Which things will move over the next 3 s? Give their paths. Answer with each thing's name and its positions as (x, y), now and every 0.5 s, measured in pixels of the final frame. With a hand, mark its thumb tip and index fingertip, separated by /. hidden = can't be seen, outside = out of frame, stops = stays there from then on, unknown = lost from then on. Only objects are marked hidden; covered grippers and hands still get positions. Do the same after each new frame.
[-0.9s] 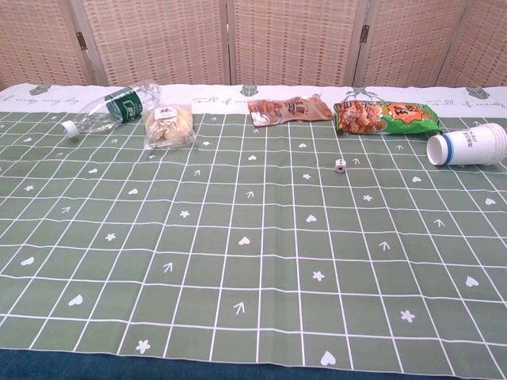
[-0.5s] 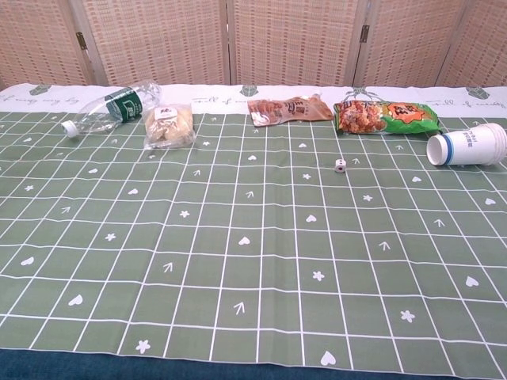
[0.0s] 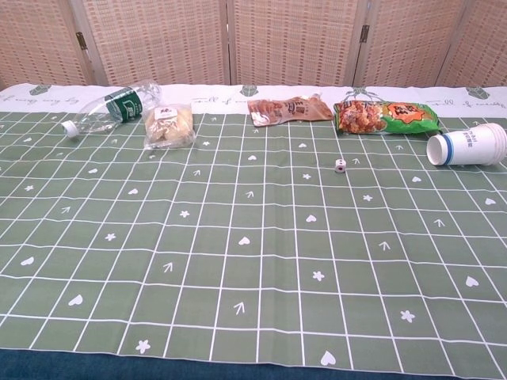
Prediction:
small white die: (341, 166) (341, 166) (341, 166) (339, 166) (334, 156) (324, 134) (320, 184)
robot hand: outside (441, 147)/(416, 114) (368, 158)/(356, 143) (345, 169)/(337, 157) (337, 162)/(333, 149) (346, 121)/(339, 97) (415, 93)/(392, 32)

